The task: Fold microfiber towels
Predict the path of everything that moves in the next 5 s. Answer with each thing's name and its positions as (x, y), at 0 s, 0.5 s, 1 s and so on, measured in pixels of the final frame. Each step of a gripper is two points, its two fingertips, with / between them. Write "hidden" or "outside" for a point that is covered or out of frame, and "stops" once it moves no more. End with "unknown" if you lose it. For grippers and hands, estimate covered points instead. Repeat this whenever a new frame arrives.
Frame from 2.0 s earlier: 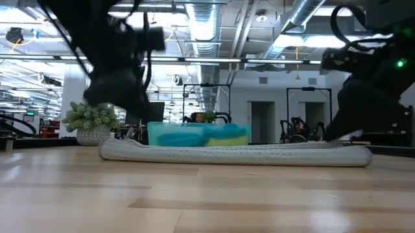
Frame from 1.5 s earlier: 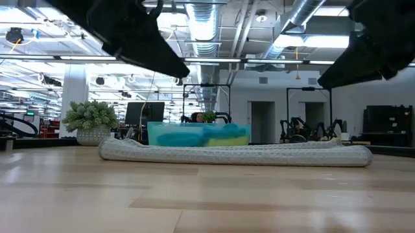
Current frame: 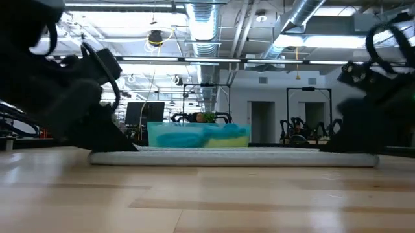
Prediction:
gray microfiber towel: (233, 157) (234, 157) (234, 157) (236, 157) (239, 153) (238, 148) (225, 143) (211, 138) (206, 138) (202, 140) (196, 142)
robot's left gripper: (133, 156)/(135, 157) (157, 119)/(159, 117) (143, 134)/(145, 135) (133, 146)/(135, 147) (135, 145)/(137, 145) (146, 161)/(149, 162) (152, 159)/(156, 160) (156, 156)/(159, 156) stops
robot's right gripper: (321, 152)/(326, 150) (338, 117)/(351, 125) (335, 157)/(358, 165) (346, 164)/(356, 167) (345, 149)/(346, 150) (315, 115)/(316, 116) (268, 86)/(270, 89) (209, 87)/(211, 90) (184, 83)/(187, 88) (171, 92)/(176, 99) (163, 81)/(175, 100)

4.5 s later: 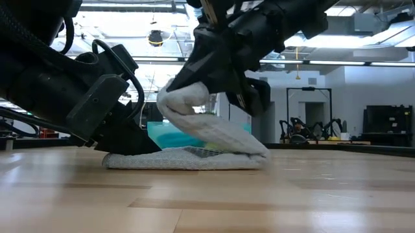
gray microfiber towel: (202, 140) (196, 142) (191, 144) (189, 145) (188, 146) (184, 146) (182, 146) (181, 146) (181, 146) (182, 145) (185, 142)
robot's left gripper: (157, 155)/(161, 156) (157, 155)/(161, 155) (159, 149)/(162, 148) (164, 148)/(167, 147) (155, 128)/(158, 126) (140, 72)/(141, 65) (99, 72)/(86, 66) (128, 82)/(109, 85) (143, 129)/(116, 154) (150, 125)/(135, 140) (152, 118)/(152, 119)
robot's right gripper: (171, 92)/(176, 99) (163, 81)/(175, 100) (186, 73)/(203, 101) (219, 109)/(233, 119) (209, 149)/(223, 154) (209, 148)/(222, 153) (207, 147)/(221, 153) stops

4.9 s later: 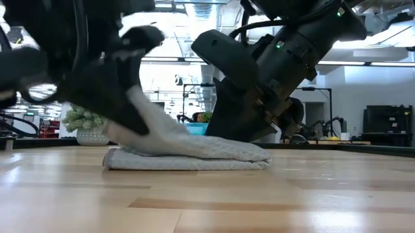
gray microfiber towel: (183, 144) (191, 136) (197, 134) (202, 132) (207, 129) (197, 139) (192, 143) (193, 140) (207, 140) (241, 139) (275, 139)
robot's left gripper: (150, 128)/(147, 130) (187, 78)/(187, 78) (201, 81)/(201, 82) (221, 69)/(221, 69) (224, 68)/(223, 69) (188, 105)/(187, 106) (174, 123)/(172, 124) (192, 112)/(191, 113) (193, 110)/(192, 111) (215, 100)/(214, 100) (256, 92)/(255, 92)
robot's right gripper: (206, 146)/(219, 151) (222, 142)/(232, 147) (261, 59)/(266, 70) (223, 106)/(228, 109) (235, 125)/(236, 125) (243, 115)/(244, 116) (248, 93)/(250, 95) (244, 101)/(245, 102) (226, 158)/(227, 158) (318, 179)/(318, 178) (372, 136)/(368, 134)

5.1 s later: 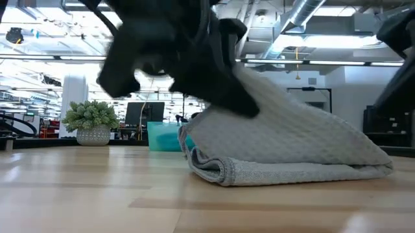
gray microfiber towel: (282, 139) (286, 133) (286, 128) (275, 129) (272, 131) (267, 136) (261, 140) (260, 143) (264, 145) (269, 147) (270, 148)
robot's left gripper: (257, 107)/(256, 107) (266, 80)/(266, 82) (274, 60)/(274, 61) (272, 75)/(272, 76) (264, 80)/(263, 81) (264, 80)/(263, 81) (252, 130)/(251, 131) (259, 145)/(258, 146) (264, 160)/(263, 162) (272, 148)/(271, 150) (286, 141)/(286, 142)
robot's right gripper: (377, 112)/(375, 112) (372, 80)/(366, 82) (292, 143)/(292, 142) (298, 140)/(298, 140) (279, 127)/(280, 127) (278, 141)/(278, 141) (278, 142)/(278, 141) (282, 144)/(283, 144) (338, 126)/(338, 124) (295, 127)/(298, 126) (303, 150)/(306, 149)

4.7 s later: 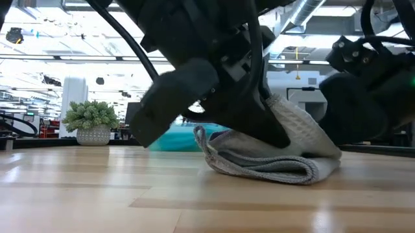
gray microfiber towel: (270, 148) (270, 149) (270, 151) (272, 155) (270, 157) (268, 158) (266, 159) (248, 150) (219, 134) (201, 125) (182, 117)
robot's left gripper: (285, 136)/(285, 138) (279, 146)/(277, 151) (266, 99)/(259, 109) (262, 151)/(262, 158) (263, 146)/(263, 153) (262, 111)/(263, 117) (252, 159)/(255, 167) (243, 151)/(245, 159) (149, 74)/(147, 78) (80, 65)/(75, 70) (54, 49)/(50, 54)
robot's right gripper: (299, 142)/(301, 141) (303, 151)/(306, 150) (304, 151)/(306, 150) (310, 152)/(312, 151) (312, 104)/(317, 109) (301, 138)/(307, 145) (297, 166)/(303, 172) (299, 165)/(300, 166) (244, 119)/(245, 120) (201, 115)/(201, 115) (183, 100)/(183, 99)

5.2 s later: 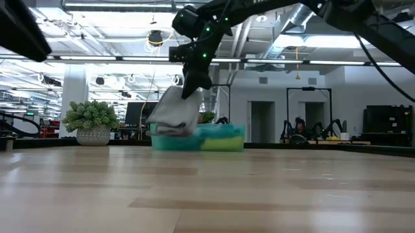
gray microfiber towel: (175, 113) (184, 122) (185, 127) stops
robot's left gripper: (46, 53)/(42, 58) (46, 53)/(41, 59) (56, 53)/(52, 58) (65, 47)/(62, 52) outside (78, 1)/outside (68, 31)/(66, 24) (68, 34)/(66, 27) outside outside outside
robot's right gripper: (184, 97)/(184, 96) (191, 106)/(191, 105) (186, 119)/(186, 115) (188, 112)/(187, 101) outside/(231, 9) outside (331, 5)/(312, 30) (327, 27)/(312, 50) (323, 30)/(311, 56) outside (368, 6)/(329, 24)

